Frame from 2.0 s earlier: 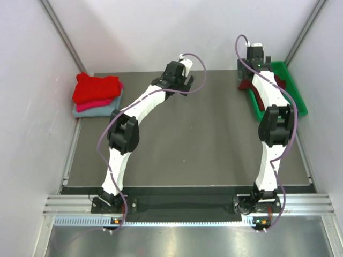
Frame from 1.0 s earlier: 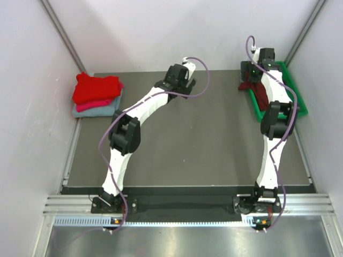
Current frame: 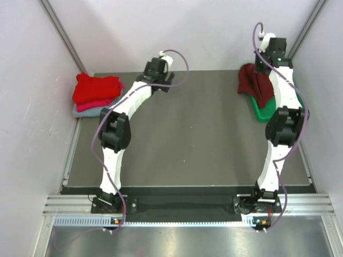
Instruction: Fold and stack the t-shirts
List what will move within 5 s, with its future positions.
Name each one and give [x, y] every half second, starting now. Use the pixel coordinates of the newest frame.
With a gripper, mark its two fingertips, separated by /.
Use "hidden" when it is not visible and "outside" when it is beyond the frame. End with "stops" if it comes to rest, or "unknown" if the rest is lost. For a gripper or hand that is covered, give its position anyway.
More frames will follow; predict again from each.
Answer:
dark red t-shirt: [258, 85] [200, 77] [175, 131] [174, 132] [174, 132] [174, 132] [174, 132] [174, 132] [174, 132] [174, 132] [171, 127]
robot's left gripper: [149, 80]/[164, 86] [127, 75]/[145, 77] [120, 88]/[139, 90] [116, 101]/[132, 101] [114, 104]/[130, 102] [108, 102]/[124, 99] [107, 108]/[123, 104] [109, 106]/[124, 102] [108, 107]/[124, 102] [107, 107]/[122, 102] [105, 108]/[120, 103]
robot's right gripper: [255, 68]/[255, 68] [212, 49]/[212, 49] [207, 93]/[222, 86] [176, 117]/[183, 105] [154, 115]/[159, 104] [154, 128]/[159, 120] [157, 121]/[157, 121] [157, 116]/[161, 110] [156, 121]/[160, 114] [159, 123]/[160, 121] [158, 101]/[158, 101]

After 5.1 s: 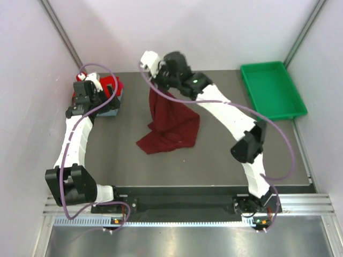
dark red t-shirt: [170, 125] [176, 122] [179, 122] [180, 123] [180, 123] [176, 118] [170, 112] [173, 114] [174, 114] [176, 112] [178, 110]
robot's left gripper: [104, 108]/[120, 103] [108, 106]/[122, 102] [111, 105]/[125, 101] [110, 105]/[124, 101] [110, 105]/[124, 101] [108, 105]/[122, 101] [116, 124]/[130, 126] [124, 136]/[136, 137] [125, 129]/[137, 130] [125, 119]/[136, 120] [121, 113]/[133, 114]
robot's right gripper: [154, 81]/[154, 81] [195, 44]/[195, 44] [206, 119]/[211, 111] [193, 153]/[194, 144] [197, 160]/[198, 153] [190, 131]/[190, 131] [192, 83]/[192, 83] [192, 84]/[192, 84] [193, 84]/[193, 84] [198, 81]/[198, 81] [203, 77]/[203, 77]

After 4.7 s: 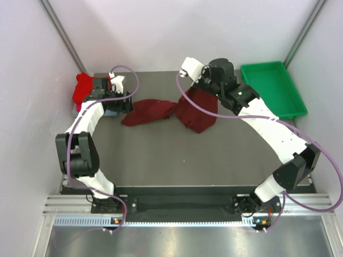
dark red t-shirt: [178, 110] [178, 110] [178, 110] [177, 110] [175, 106] [199, 111] [190, 134] [186, 145] stops
robot's left gripper: [121, 108]/[134, 110] [123, 120]/[130, 119] [120, 121]/[129, 121] [126, 123]/[126, 123] [112, 86]/[112, 86] [101, 80]/[103, 80] [115, 112]/[126, 112] [128, 133]/[135, 132] [133, 142]/[138, 141] [136, 141]/[140, 140] [141, 140]/[144, 139]
robot's right gripper: [203, 77]/[203, 77] [203, 77]/[203, 77] [203, 77]/[203, 77] [204, 77]/[204, 77] [240, 70]/[240, 70] [285, 60]/[285, 60] [229, 90]/[229, 90] [225, 102]/[225, 102] stops

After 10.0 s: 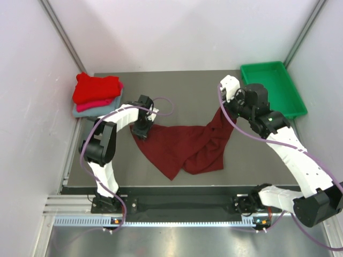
dark red t-shirt: [187, 145] [188, 143] [189, 141] [199, 105] [191, 104] [191, 117] [191, 120] [191, 120] [193, 116] [194, 114] [195, 123]
robot's left gripper: [141, 139]/[144, 141] [142, 130]/[142, 130] [141, 119]/[141, 119] [136, 75]/[136, 75] [135, 99]/[135, 99] [138, 99]/[138, 99] [139, 102]/[139, 102] [139, 102]/[139, 102] [138, 102]/[138, 102] [141, 100]/[141, 100] [143, 99]/[143, 99]
robot's right gripper: [226, 104]/[226, 104] [226, 105]/[226, 105] [227, 104]/[227, 104] [246, 59]/[246, 59] [236, 77]/[236, 77] [219, 120]/[230, 119] [219, 92]/[229, 93] [217, 101]/[225, 102] [215, 105]/[215, 105] [223, 83]/[223, 83] [206, 131]/[218, 130]

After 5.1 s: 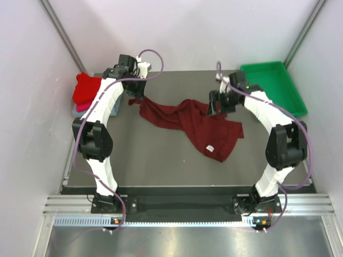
robot's left gripper: [143, 99]/[143, 99] [142, 99]/[142, 99] [142, 99]/[142, 99] [142, 98]/[142, 98] [142, 98]/[142, 98] [141, 98]/[141, 98] [135, 96]/[135, 96] [135, 108]/[139, 109] [122, 123]/[126, 125] [122, 113]/[126, 115] [124, 116]/[128, 118]
robot's right gripper: [208, 115]/[219, 114] [210, 111]/[219, 110] [221, 108]/[229, 108] [221, 114]/[227, 115] [224, 116]/[230, 116] [226, 115]/[226, 115] [227, 90]/[227, 90] [230, 78]/[230, 78] [227, 81]/[227, 81] stops

